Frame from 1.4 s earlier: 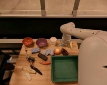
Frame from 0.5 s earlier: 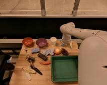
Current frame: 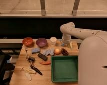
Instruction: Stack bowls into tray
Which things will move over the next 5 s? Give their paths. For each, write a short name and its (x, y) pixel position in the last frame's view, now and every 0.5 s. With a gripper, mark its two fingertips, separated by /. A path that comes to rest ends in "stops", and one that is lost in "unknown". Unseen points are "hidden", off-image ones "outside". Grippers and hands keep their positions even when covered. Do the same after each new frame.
robot's right gripper: (62, 46)/(72, 49) (62, 46)/(72, 49) (61, 45)/(72, 49) (53, 44)/(63, 46) (42, 42)/(53, 42) (41, 42)/(52, 42) (39, 41)/(50, 41) (31, 39)/(41, 38) (28, 38)/(38, 37) (27, 40)/(37, 39) (25, 42)/(35, 41)

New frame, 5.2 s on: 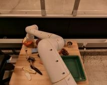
red bowl: (28, 42) (27, 42) (26, 42) (25, 42) (25, 40) (28, 38) (35, 37) (40, 39) (41, 42) (42, 42) (42, 43)
robot's right gripper: (25, 42)/(35, 41) (26, 41)/(36, 41) (30, 41)/(34, 41) (32, 41)/(33, 41) (31, 39)/(32, 39) (35, 37)/(35, 36) (43, 36)/(44, 36) (43, 38)/(50, 39) (42, 40)/(51, 41) (42, 41)/(51, 43) (41, 44)/(51, 45)

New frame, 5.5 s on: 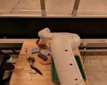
red bowl: (42, 43) (39, 43) (36, 43) (34, 39) (34, 34) (42, 36) (45, 38) (47, 40) (50, 44) (55, 51) (55, 51)
purple bowl: (42, 43) (39, 43) (36, 43) (34, 40) (34, 35) (41, 37) (45, 39) (47, 41) (50, 44) (55, 52) (55, 52)
robot's right gripper: (41, 44)/(49, 47) (42, 44)/(45, 45) (42, 43)/(43, 43) (40, 40)/(41, 40) (41, 35)/(42, 35) (49, 36)/(50, 37) (52, 39)/(53, 39) (52, 39)/(53, 39) (58, 45)/(59, 45) (63, 54)/(64, 54) (63, 54)/(64, 54)

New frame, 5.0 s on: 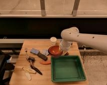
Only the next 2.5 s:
red bowl: (55, 51) (60, 55) (61, 60) (58, 64) (58, 65) (59, 67)
purple bowl: (55, 52) (60, 56) (61, 60) (58, 64) (58, 66) (59, 67)
robot's right gripper: (63, 54)/(64, 54) (67, 58)/(67, 59) (68, 63)/(69, 64) (61, 66)/(68, 70) (59, 65)/(69, 71) (61, 62)/(72, 68)

